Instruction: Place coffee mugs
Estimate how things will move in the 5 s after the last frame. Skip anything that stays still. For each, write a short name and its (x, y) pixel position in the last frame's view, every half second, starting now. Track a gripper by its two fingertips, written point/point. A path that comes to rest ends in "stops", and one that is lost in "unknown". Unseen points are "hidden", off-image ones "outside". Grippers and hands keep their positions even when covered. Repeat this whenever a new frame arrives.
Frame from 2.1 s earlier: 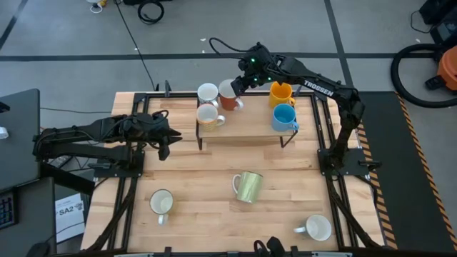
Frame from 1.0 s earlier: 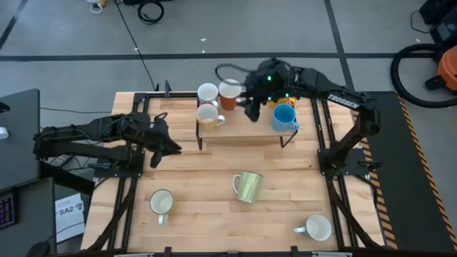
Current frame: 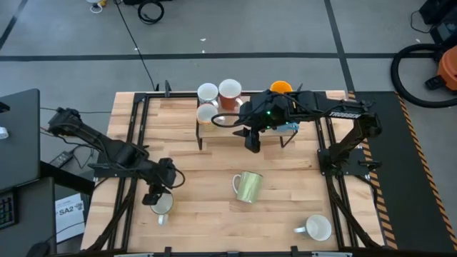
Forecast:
pale yellow mug with white handle: (162, 204) (162, 204) (164, 204) (190, 193) (204, 164) (202, 166) (203, 168) stops
robot's left gripper: (172, 189)/(170, 194) (168, 189)/(166, 193) (168, 192)/(167, 194) (186, 183)/(186, 184) (196, 159)/(197, 159) (194, 160)/(195, 161) (195, 160)/(197, 162) (196, 161)/(201, 165) (191, 158)/(194, 164) (178, 153)/(180, 160) (176, 153)/(178, 160)
robot's right gripper: (233, 133)/(235, 125) (234, 137)/(235, 128) (235, 137)/(236, 129) (235, 136)/(236, 128) (234, 131)/(236, 123) (234, 130)/(235, 122) (234, 131)/(235, 122) (234, 130)/(235, 122) (223, 128)/(224, 120) (207, 144)/(209, 136) (204, 158)/(206, 151)

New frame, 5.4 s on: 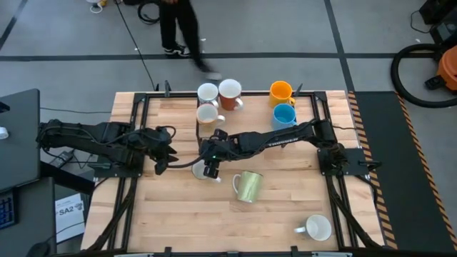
pale yellow mug with white handle: (204, 169) (204, 169) (205, 169) (206, 171) (208, 172) (218, 163) (236, 144) (251, 121) (257, 102) (258, 92) (255, 94)
robot's right gripper: (203, 158)/(205, 151) (204, 160)/(207, 153) (206, 161)/(208, 155) (207, 160)/(207, 159) (208, 162)/(208, 162) (216, 155)/(216, 155) (237, 131)/(237, 131) (254, 106)/(255, 105) (263, 87)/(263, 87) (265, 80)/(265, 80) (259, 82)/(260, 82)

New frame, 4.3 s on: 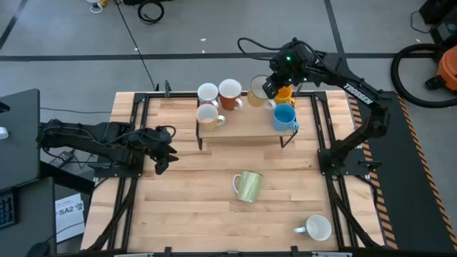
robot's right gripper: (267, 80)/(267, 80) (260, 82)/(260, 82) (260, 82)/(260, 82) (259, 83)/(260, 83) (259, 84)/(260, 83) (258, 85)/(261, 82) (257, 85)/(262, 81) (255, 82)/(260, 78) (264, 74)/(268, 70) (262, 102)/(264, 96) (255, 148)/(257, 140)

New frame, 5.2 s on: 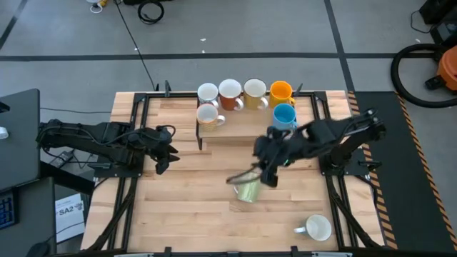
robot's right gripper: (252, 165)/(253, 157) (252, 183)/(253, 175) (267, 183)/(268, 176) (263, 176)/(264, 170) (257, 174)/(258, 169) (256, 178)/(257, 173) (256, 178)/(256, 173) (256, 179)/(256, 174) (259, 186)/(258, 180) stops

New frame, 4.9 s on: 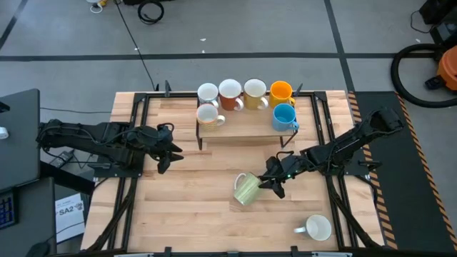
light green mug: (248, 188) (245, 187) (244, 184) (247, 190) (253, 192) (265, 186) (277, 184) (283, 185) stops
robot's right gripper: (258, 186)/(258, 181) (253, 192)/(252, 187) (249, 192)/(249, 191) (250, 193)/(250, 192) (255, 194)/(255, 194) (263, 185)/(264, 185) (272, 196)/(273, 196) (279, 193)/(279, 193) (278, 194)/(279, 193) stops

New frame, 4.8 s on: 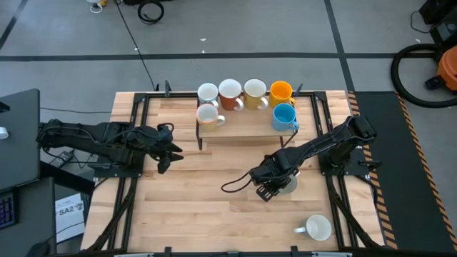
light green mug: (284, 184) (284, 184) (284, 184) (284, 184) (284, 184) (284, 184) (284, 184) (281, 186) (270, 186) (255, 169) (248, 148)
robot's right gripper: (274, 194)/(279, 190) (275, 194)/(278, 190) (276, 192)/(278, 187) (278, 181)/(277, 174) (277, 180)/(272, 175) (277, 181)/(272, 177) (276, 183)/(271, 179) (270, 183)/(270, 182) (265, 177)/(265, 177) (252, 160)/(252, 159) (247, 129)/(247, 129)

